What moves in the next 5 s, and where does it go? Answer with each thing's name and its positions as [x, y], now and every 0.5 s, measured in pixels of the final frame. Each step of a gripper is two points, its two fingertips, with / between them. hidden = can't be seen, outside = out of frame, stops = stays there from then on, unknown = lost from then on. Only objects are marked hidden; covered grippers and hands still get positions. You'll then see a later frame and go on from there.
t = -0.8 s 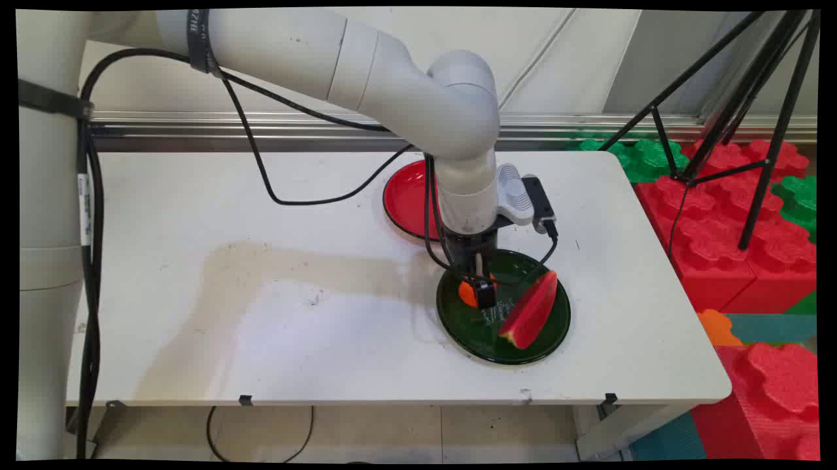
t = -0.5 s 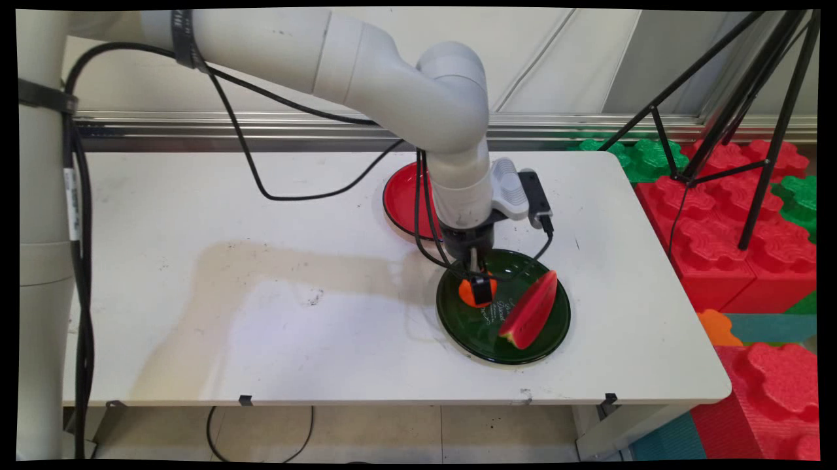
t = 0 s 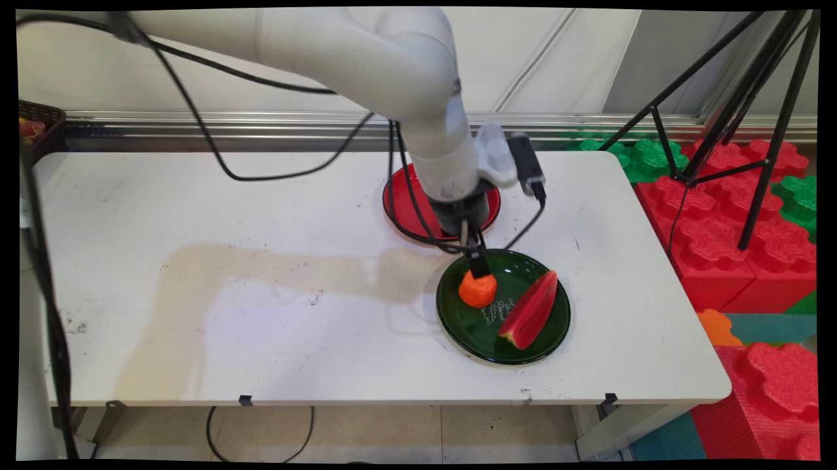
purple eggplant: hidden [466, 204] [466, 204] [466, 204] [466, 204] [466, 204] [465, 204] [463, 195] [458, 172] [439, 151] [400, 166]
black robot gripper: [481, 277]/[468, 242] [470, 242]/[460, 210] [463, 210]/[446, 180] [478, 194]/[450, 173] [488, 198]/[452, 180] [489, 209]/[452, 194] [482, 210]/[454, 198] [479, 201]/[454, 190] [475, 179]/[449, 167] [457, 160]/[431, 144] [416, 177]/[393, 159]

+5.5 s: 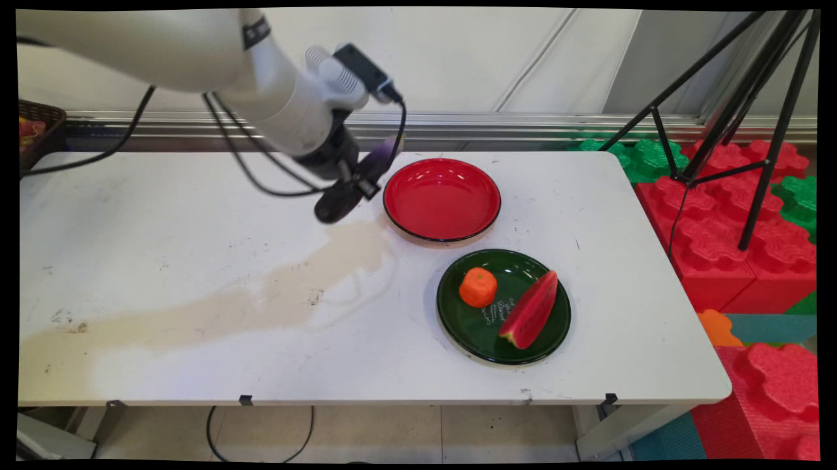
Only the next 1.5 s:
purple eggplant: [358, 181] [363, 221] [368, 261] [373, 298]
black robot gripper: [373, 195]/[353, 174] [379, 235]/[358, 213] [385, 275]/[363, 253] [391, 312]/[368, 290]

